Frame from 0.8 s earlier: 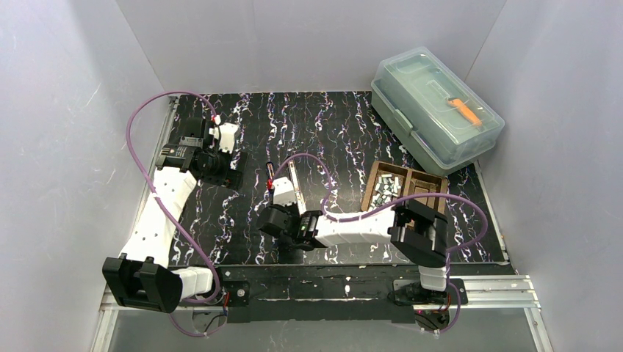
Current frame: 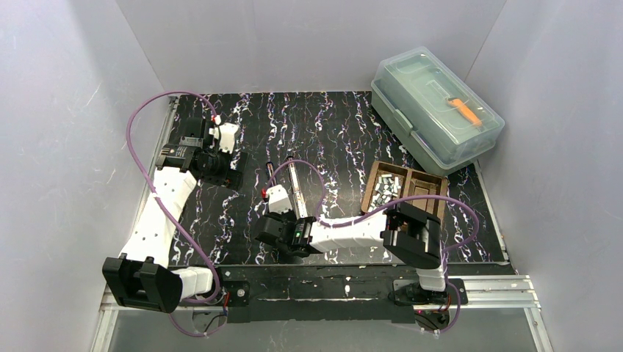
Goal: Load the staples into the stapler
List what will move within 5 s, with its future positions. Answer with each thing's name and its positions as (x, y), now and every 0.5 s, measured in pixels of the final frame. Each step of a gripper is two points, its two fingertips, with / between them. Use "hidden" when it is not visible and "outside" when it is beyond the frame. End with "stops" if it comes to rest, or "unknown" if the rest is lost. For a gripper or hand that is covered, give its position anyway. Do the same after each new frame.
right gripper: (281, 249)/(284, 243) (281, 249)/(284, 243) (285, 245)/(288, 240) (313, 221)/(317, 216) (338, 198)/(343, 193) (335, 197)/(339, 192) (325, 213)/(330, 207) (319, 230)/(324, 222) stops

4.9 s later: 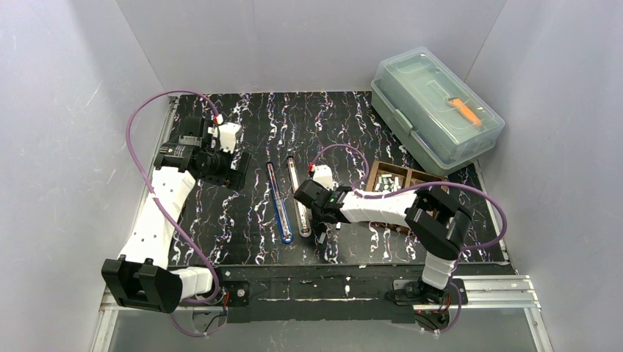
right gripper: (318, 226)/(322, 221) (311, 231)/(315, 226) (305, 236)/(308, 232) (303, 237)/(306, 232) stops

